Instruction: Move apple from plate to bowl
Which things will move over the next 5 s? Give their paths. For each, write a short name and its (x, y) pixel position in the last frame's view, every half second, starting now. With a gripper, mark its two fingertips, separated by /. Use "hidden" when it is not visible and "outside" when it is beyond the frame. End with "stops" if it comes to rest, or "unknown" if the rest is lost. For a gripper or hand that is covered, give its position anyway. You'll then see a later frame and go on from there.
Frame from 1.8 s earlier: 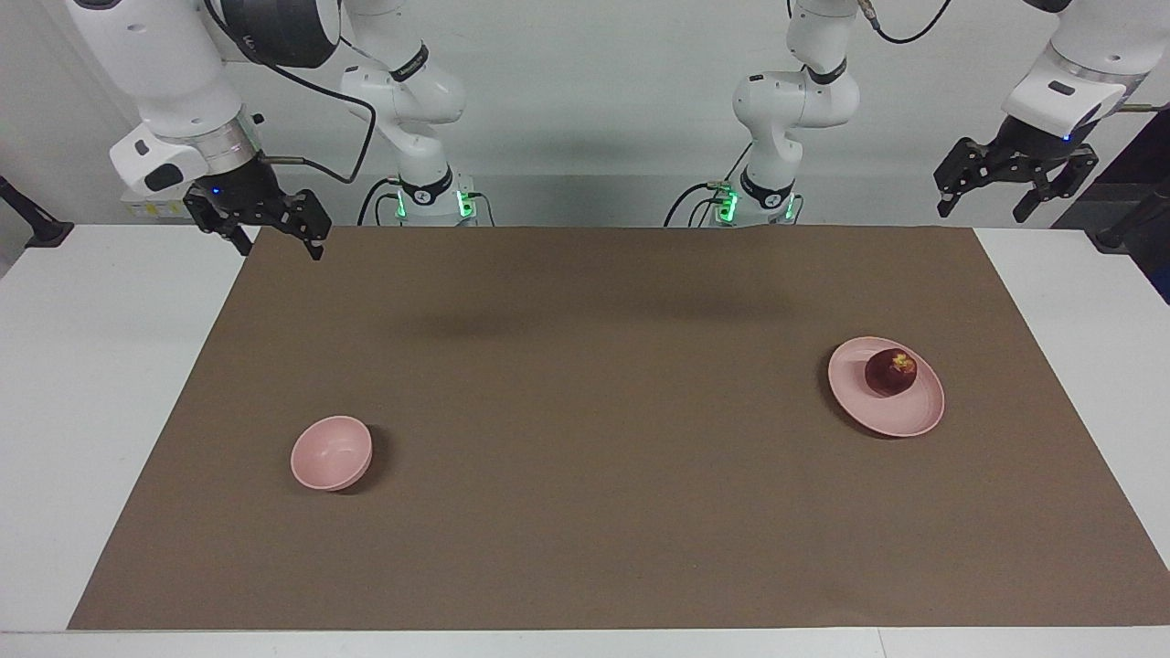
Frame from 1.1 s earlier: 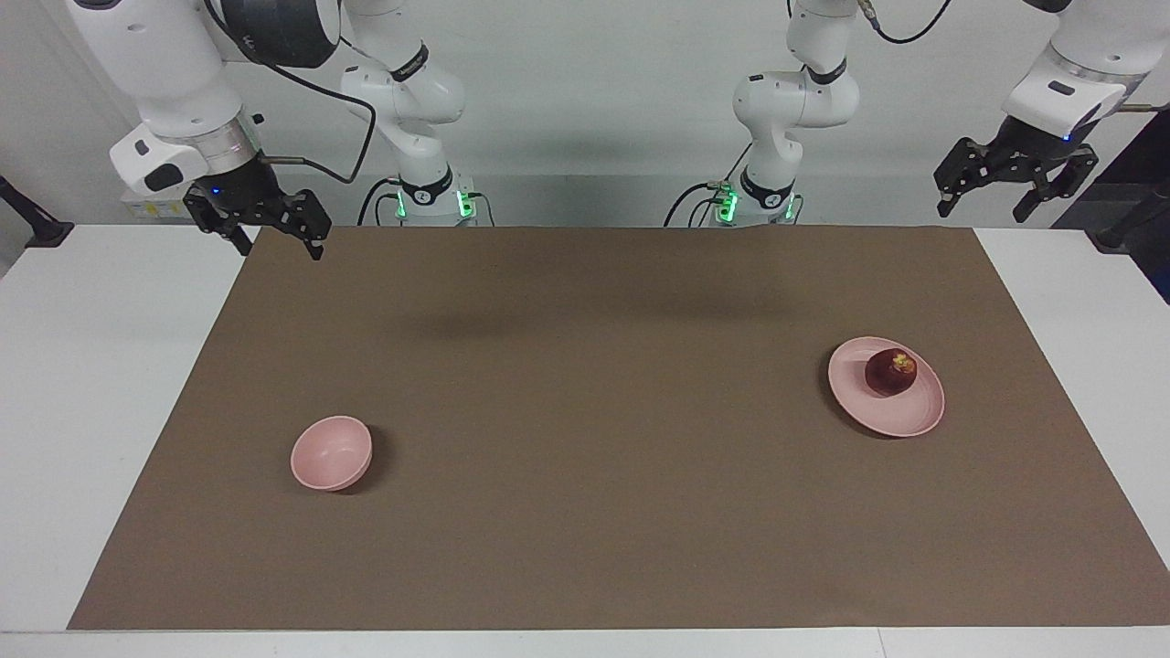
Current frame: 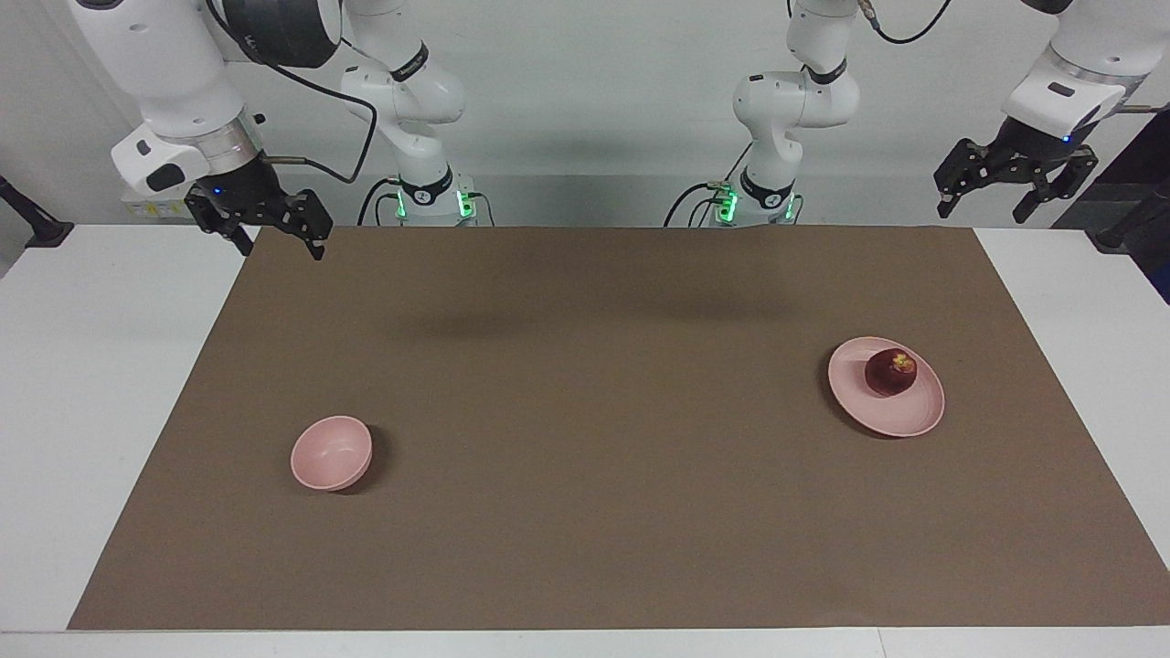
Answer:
red apple: (890, 371) (890, 371) (890, 371) (890, 371) (890, 371) (893, 373) (897, 376) (902, 377) (845, 366) (754, 350) (692, 336)
robot's left gripper: (949, 216)/(1020, 220) (957, 246)/(1026, 249) (934, 311)/(997, 316) (902, 350)/(959, 355) (886, 370)/(940, 375) (872, 373)/(922, 377) (882, 380)/(921, 383) (890, 376)/(931, 380) (833, 356)/(867, 363) (739, 349)/(766, 355) (666, 328)/(693, 337)
robot's right gripper: (251, 250)/(317, 254) (250, 250)/(316, 254) (251, 250)/(317, 254) (253, 239)/(320, 243) (253, 238)/(320, 242) (291, 239)/(350, 247) (384, 237)/(426, 257) (476, 240)/(502, 272) (544, 250)/(562, 287) (597, 274)/(606, 316) (609, 300)/(614, 343)

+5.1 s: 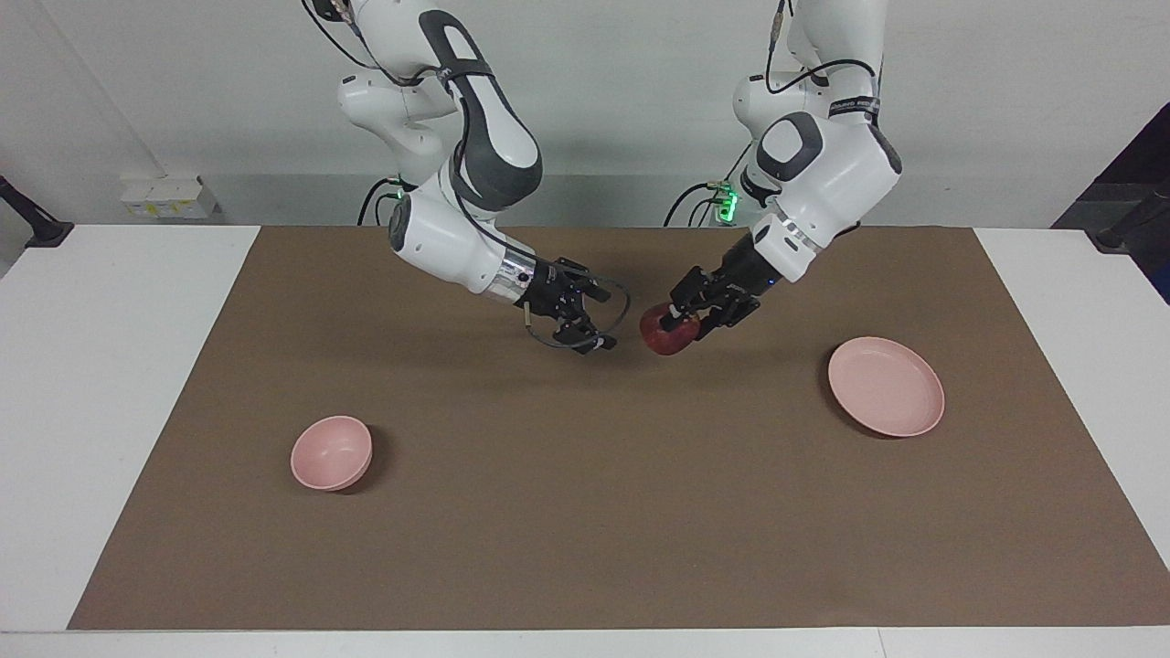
red apple: (667, 329) (642, 320) (643, 321) (647, 320) (647, 320) (647, 320) (603, 339) (529, 361) (450, 383) (330, 422) (324, 439)
robot's left gripper: (655, 324)/(682, 333) (637, 316)/(665, 327) (640, 319)/(668, 329) (640, 321)/(667, 331) (640, 320)/(668, 331) (656, 309)/(697, 323) (753, 334)/(806, 339) (799, 321)/(859, 326) (866, 273)/(932, 280) (904, 227)/(973, 234) (906, 223)/(975, 230)
robot's right gripper: (614, 305)/(617, 349) (628, 317)/(632, 359) (638, 312)/(642, 354) (650, 306)/(655, 341) (650, 307)/(655, 341) (647, 308)/(653, 342) (591, 337)/(602, 366) (514, 364)/(536, 387) (405, 387)/(437, 402) (307, 422)/(343, 434) (320, 444)/(355, 456)

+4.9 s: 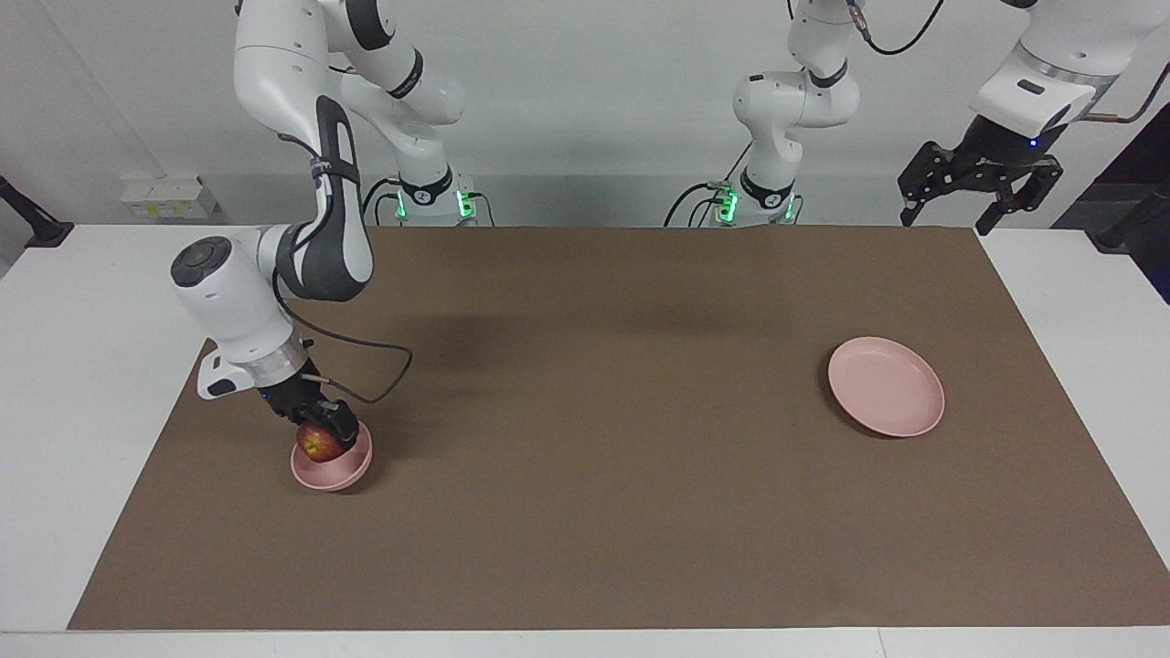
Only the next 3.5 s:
robot's right gripper: (318, 440)/(353, 452) (309, 440)/(353, 454) (277, 390)/(332, 401) (273, 321)/(337, 326) (278, 253)/(343, 258) (269, 236)/(333, 242) stops

